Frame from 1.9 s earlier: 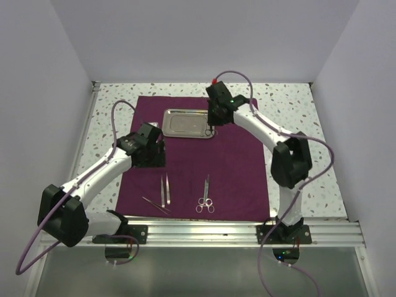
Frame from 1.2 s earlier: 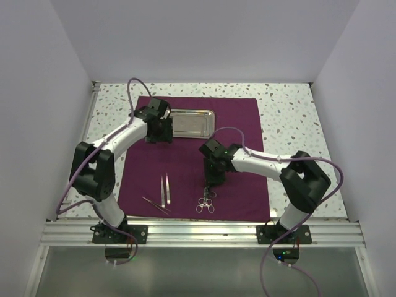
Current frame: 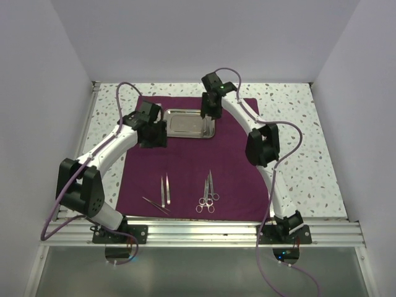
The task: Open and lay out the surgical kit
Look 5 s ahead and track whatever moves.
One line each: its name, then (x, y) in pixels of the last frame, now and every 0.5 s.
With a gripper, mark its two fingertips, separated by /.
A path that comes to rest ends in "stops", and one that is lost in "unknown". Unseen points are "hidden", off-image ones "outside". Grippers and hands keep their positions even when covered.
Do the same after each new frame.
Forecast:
robot's left gripper: (153, 146)/(165, 146) (153, 148)/(165, 148) (153, 148)/(165, 148) (152, 148)/(164, 148) (150, 143)/(166, 143) (149, 140)/(166, 141) (146, 139)/(163, 139) (140, 148)/(156, 148) stops
robot's right gripper: (204, 118)/(212, 119) (206, 124)/(213, 125) (202, 128)/(209, 128) (203, 132)/(204, 132) (205, 133)/(205, 133) (209, 131)/(210, 131) (201, 127)/(201, 127) (201, 130)/(203, 130) (204, 132)/(204, 132) stops

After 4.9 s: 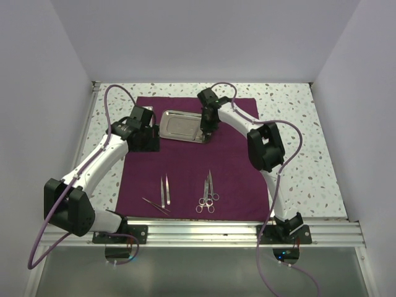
steel scalpel handle: (197, 128) (197, 128) (197, 128) (197, 128) (197, 128) (197, 129) (208, 133) (236, 167) (236, 186) stops
robot's left gripper: (141, 149)/(156, 149) (141, 150)/(156, 149) (141, 150)/(156, 150) (140, 153)/(155, 153) (141, 154)/(156, 154) (141, 155)/(156, 155) (141, 154)/(156, 154) (141, 151)/(156, 151) (139, 145)/(159, 144) (137, 161)/(156, 158) (136, 162)/(155, 158)
robot's right gripper: (205, 133)/(205, 133) (192, 118)/(211, 121) (191, 124)/(207, 127) (191, 119)/(203, 121) (196, 117)/(201, 118) (198, 120)/(198, 120) (209, 123)/(209, 123) (236, 149)/(236, 149) (231, 171)/(246, 172) (213, 127)/(225, 128) (201, 119)/(209, 121)

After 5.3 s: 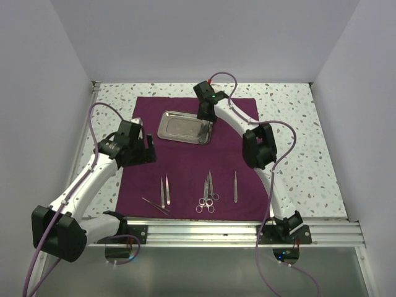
steel scalpel handle: (205, 129) (205, 129) (204, 127) (205, 116) (221, 128) (236, 144) (240, 149) (245, 167) (242, 186) (240, 190) (240, 193)
thin open tweezers: (156, 206) (156, 206) (156, 206) (156, 206) (156, 206) (156, 206) (156, 206) (156, 206) (159, 191) (159, 185) (156, 184)
robot's left gripper: (136, 162)/(155, 159) (135, 162)/(154, 160) (133, 161)/(152, 160) (133, 156)/(152, 155) (137, 190)/(150, 185) (146, 208)/(159, 201) (147, 205)/(154, 201) (152, 202)/(152, 202) (157, 183)/(157, 183) (157, 174)/(157, 174) (159, 163)/(168, 163)
robot's right gripper: (203, 119)/(211, 120) (203, 119)/(208, 120) (206, 118)/(206, 118) (206, 114)/(206, 114) (223, 105)/(223, 105) (238, 134)/(238, 134) (240, 133)/(240, 133) (246, 149)/(246, 149) (242, 175)/(242, 175) (230, 174)/(248, 178) (232, 157)/(251, 160)

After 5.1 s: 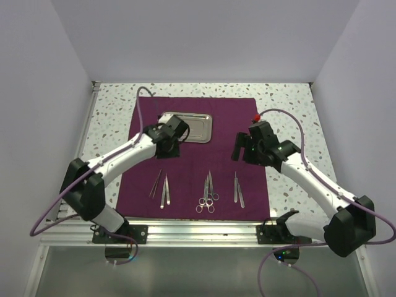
robot's left gripper: (164, 155)/(173, 154) (196, 116)/(202, 116) (201, 119)/(207, 119) (200, 118)/(204, 119) (199, 121)/(203, 122) (201, 124)/(205, 125) (207, 127)/(211, 128) (204, 123)/(208, 124) (200, 121)/(201, 121) (201, 121)/(201, 121) (201, 125)/(201, 125)
robot's right gripper: (233, 157)/(252, 160) (240, 160)/(259, 164) (251, 168)/(271, 174) (256, 172)/(276, 178) (256, 171)/(276, 177) (257, 171)/(277, 177) (256, 171)/(276, 178) (255, 171)/(275, 177) (253, 171)/(274, 176) (253, 171)/(274, 176) (254, 162)/(275, 168)

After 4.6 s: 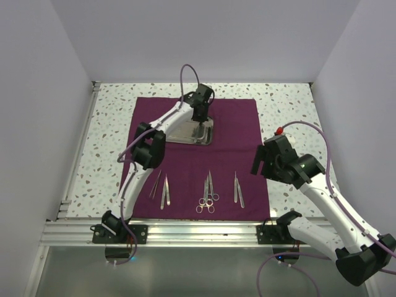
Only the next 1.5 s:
steel scalpel handle: (202, 131) (201, 137) (226, 179) (236, 191)
robot's left gripper: (201, 122)/(201, 122) (202, 126)/(202, 126) (225, 163)/(225, 163) (238, 175)/(239, 175)
robot's right gripper: (253, 170)/(273, 175) (255, 160)/(276, 166) (267, 155)/(289, 162) (275, 162)/(297, 169)

